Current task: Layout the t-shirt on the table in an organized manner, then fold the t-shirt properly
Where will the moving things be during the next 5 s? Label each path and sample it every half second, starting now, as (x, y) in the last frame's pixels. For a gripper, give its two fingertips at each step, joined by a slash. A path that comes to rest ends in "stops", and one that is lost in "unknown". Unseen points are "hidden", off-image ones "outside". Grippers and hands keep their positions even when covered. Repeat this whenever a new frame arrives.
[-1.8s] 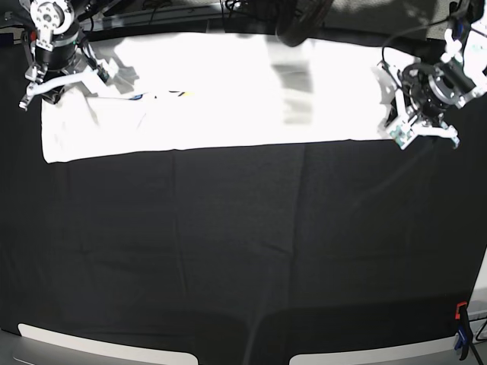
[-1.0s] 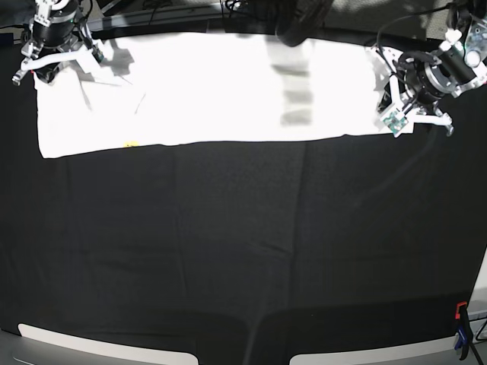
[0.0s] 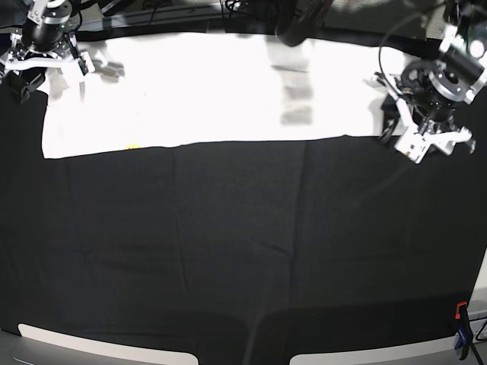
robot's left gripper: (410, 157)/(387, 141) (415, 106)/(395, 95) (420, 105)/(401, 93) (429, 124)/(409, 114) (430, 131)/(412, 122) (425, 131)/(407, 121) (419, 126)/(401, 117) (419, 100)/(406, 98) (415, 97)/(405, 97) (397, 92)/(389, 93) (389, 93)/(383, 93)
robot's right gripper: (28, 93)/(15, 103) (27, 94)/(14, 104) (27, 94)/(14, 104) (29, 95)/(13, 102) (71, 136)/(51, 139) (27, 148)/(14, 147) (54, 169)/(48, 169) (56, 167)/(50, 167) stops

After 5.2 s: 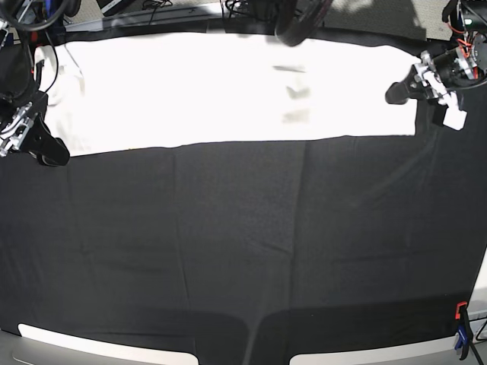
white t-shirt: (223, 91) (235, 98) (247, 105) (219, 101) (208, 99) stops
robot's left gripper: (389, 95)/(389, 95) (430, 136)/(429, 135) (414, 152)/(414, 151) (352, 142)/(350, 142) (268, 115)/(267, 114) (252, 113)/(236, 99) (244, 112)/(229, 98) (267, 135)/(250, 118) (343, 188)/(320, 173) (331, 187)/(307, 173) (331, 187)/(307, 173)
robot's right gripper: (57, 165)/(52, 165) (58, 164)/(52, 165) (58, 165)/(52, 165) (58, 175)/(52, 175) (56, 182)/(50, 183) (56, 182)/(50, 183) (59, 179)/(52, 180) (59, 172)/(50, 173) (32, 139)/(23, 138) (63, 86)/(53, 82) (96, 80)/(87, 76)

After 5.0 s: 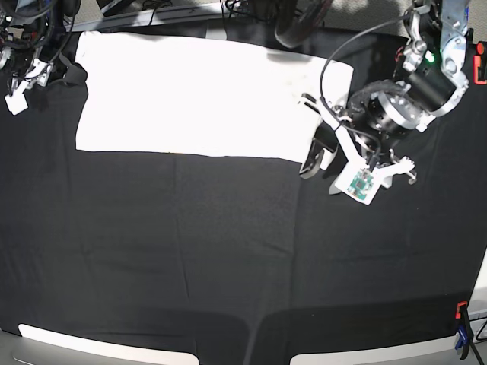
white t-shirt: (208, 99) (208, 99) (208, 99) (208, 99) (208, 99) (209, 99) (210, 100) (213, 100) (213, 100) (181, 119) (141, 143)
robot's right gripper: (96, 80)/(87, 76) (85, 85)/(77, 82) (68, 97)/(60, 95) (100, 82)/(92, 78) (61, 98)/(52, 96) (87, 85)/(78, 83) (105, 89)/(97, 85) (135, 90)/(126, 88) (133, 96)/(126, 94) (130, 98)/(129, 98) (64, 153)/(63, 153)

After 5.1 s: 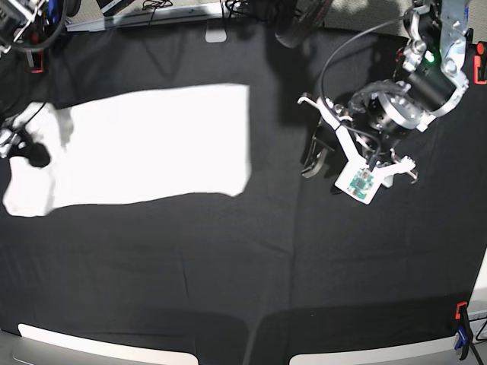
white t-shirt: (133, 148) (139, 150) (157, 151) (166, 153) (171, 155) stops
robot's left gripper: (332, 186)/(309, 172) (332, 186)/(309, 172) (332, 186)/(309, 172) (332, 186)/(309, 171) (332, 181)/(309, 167) (332, 181)/(309, 167) (332, 182)/(309, 167) (310, 184)/(286, 169) (200, 109)/(184, 90) (210, 97)/(196, 81) (191, 114)/(175, 97)
robot's right gripper: (46, 163)/(45, 163) (68, 160)/(67, 160) (120, 158)/(119, 157) (145, 167)/(144, 167) (161, 170)/(158, 169) (157, 188)/(145, 191) (242, 154)/(229, 159) (232, 205)/(217, 211) (148, 214)/(131, 216) (177, 221)/(161, 222) (128, 250)/(112, 249)

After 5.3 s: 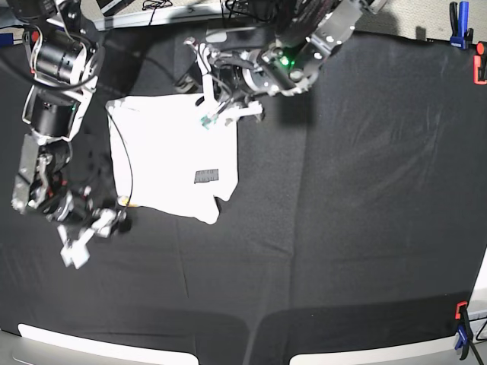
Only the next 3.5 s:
white t-shirt: (174, 154) (183, 167) (188, 186) stops
robot's left gripper: (200, 101)/(185, 87) (227, 148)/(212, 134) (244, 190)/(230, 177) (270, 205)/(254, 193) (322, 192)/(302, 184) (349, 111)/(328, 100) (386, 31)/(365, 21) outside
robot's right gripper: (124, 230)/(110, 228) (133, 207)/(121, 202) (149, 184)/(139, 178) (140, 174)/(130, 170) (108, 141)/(96, 138) (117, 52)/(104, 53) outside outside

